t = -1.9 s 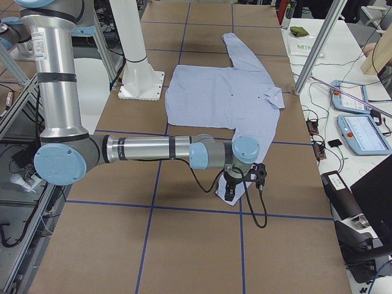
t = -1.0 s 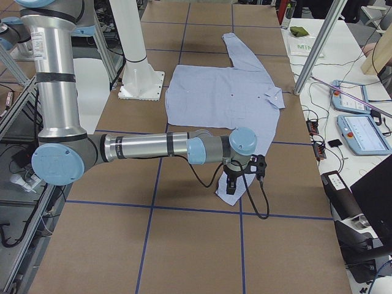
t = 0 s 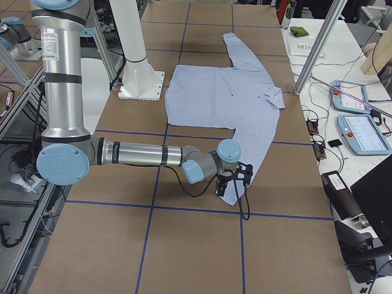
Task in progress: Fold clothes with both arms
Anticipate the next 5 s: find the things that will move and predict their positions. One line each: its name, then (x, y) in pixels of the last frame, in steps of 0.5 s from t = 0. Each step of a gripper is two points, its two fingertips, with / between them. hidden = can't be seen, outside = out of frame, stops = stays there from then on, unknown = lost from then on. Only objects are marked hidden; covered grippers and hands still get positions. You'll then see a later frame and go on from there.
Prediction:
robot's right gripper: (226, 174)/(222, 192) (224, 180)/(219, 195) (221, 184)/(216, 197) (221, 185)/(217, 197) (222, 185)/(219, 196) (223, 185)/(219, 194) (226, 179)/(226, 179) (237, 157)/(237, 157) (228, 172)/(226, 177) (224, 182)/(217, 195) (225, 187)/(220, 195)

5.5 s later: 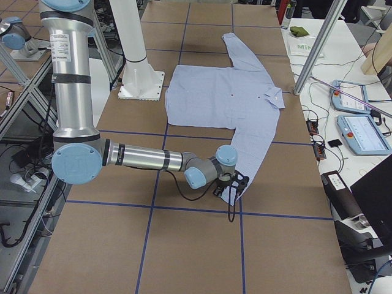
light blue long-sleeved shirt: (230, 104) (230, 104) (230, 104) (230, 104) (230, 103) (229, 101) (227, 98) (226, 96) stops
robot's left gripper: outside outside outside outside outside outside outside outside outside outside/(225, 3) (231, 14)/(232, 18)
robot's right gripper: (224, 188)/(220, 195) (222, 191)/(222, 191) (223, 190)/(223, 190) (226, 186)/(226, 186) (241, 163)/(241, 164) (255, 121)/(255, 121) (257, 88)/(257, 88) (254, 73)/(254, 73) (249, 69)/(249, 69) (248, 58)/(243, 68) (253, 72)/(246, 83)

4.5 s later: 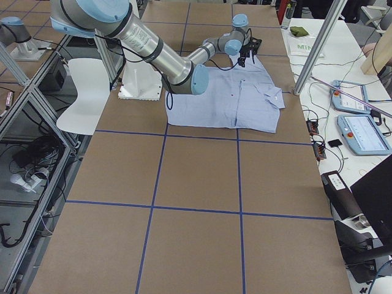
robot's left gripper: outside/(225, 3) (231, 13)/(232, 17) (227, 26)/(228, 30) (224, 31)/(225, 35) (224, 33)/(224, 35) (225, 34)/(225, 35) (228, 34)/(228, 34) (233, 45)/(233, 45) (233, 70)/(233, 70) (234, 79)/(234, 79) (237, 80)/(237, 80)
robot's right gripper: (248, 58)/(244, 67) (252, 70)/(246, 82) (256, 84)/(249, 96) (255, 88)/(248, 100) (255, 88)/(247, 100) (254, 88)/(247, 101) (254, 91)/(247, 103) (249, 93)/(241, 107) (245, 101)/(238, 116) (245, 104)/(238, 119) (245, 106)/(238, 120)

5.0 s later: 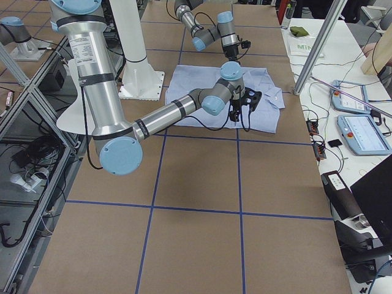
robot's left gripper: (237, 80)/(237, 80) (236, 83)/(237, 83) (229, 76)/(234, 77) (219, 61)/(220, 61) (216, 56)/(216, 57) (214, 57)/(215, 58) (214, 57)/(215, 58) (210, 59)/(211, 60) (193, 57)/(195, 59) (179, 64)/(181, 67) (177, 70)/(179, 73)
robot's right gripper: (245, 106)/(237, 120) (242, 112)/(235, 127) (234, 110)/(226, 125) (201, 107)/(192, 119) (175, 110)/(165, 120) (174, 116)/(165, 125) (173, 119)/(166, 126) (171, 122)/(170, 122) (172, 125)/(172, 125) stops

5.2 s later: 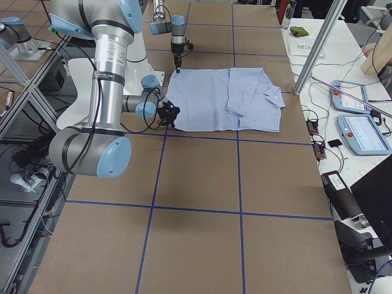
light blue long-sleeved shirt: (224, 100) (228, 99) (232, 98) (238, 98) (244, 98) (249, 98) stops
robot's left gripper: (177, 72)/(178, 73) (178, 65)/(178, 65) (191, 57)/(191, 57) (216, 50)/(216, 50) (236, 49)/(236, 49) (253, 56)/(253, 56) (261, 60)/(261, 60) (265, 54)/(268, 56) (264, 44)/(270, 47) (262, 41)/(267, 44) (262, 41)/(267, 43)
robot's right gripper: (174, 127)/(173, 127) (173, 120)/(172, 120) (184, 112)/(183, 112) (210, 102)/(210, 102) (239, 103)/(239, 103) (258, 113)/(258, 113) (268, 120)/(268, 120) (273, 118)/(271, 120) (271, 109)/(265, 115) (241, 119)/(234, 126) (234, 123)/(226, 130)

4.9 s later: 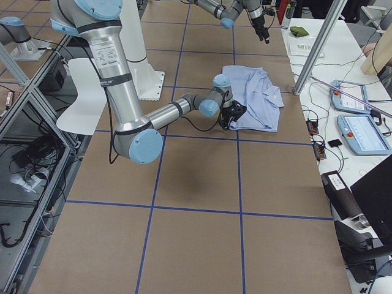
light blue long-sleeved shirt: (252, 99) (252, 99) (246, 101) (224, 108) (183, 111) stops
robot's left gripper: (262, 41)/(267, 43) (262, 41)/(267, 43) (261, 40)/(266, 43) (252, 44)/(256, 46) (230, 51)/(235, 52) (209, 65)/(214, 66) (200, 74)/(204, 76) (200, 77)/(204, 79) (201, 79)/(204, 80) (202, 81)/(204, 82) (205, 81)/(205, 81)
robot's right gripper: (234, 122)/(227, 129) (233, 123)/(228, 127) (229, 120)/(229, 120) (190, 108)/(190, 108) (143, 97)/(143, 97) (161, 88)/(151, 90) (209, 92)/(198, 100) (222, 99)/(212, 109) stops

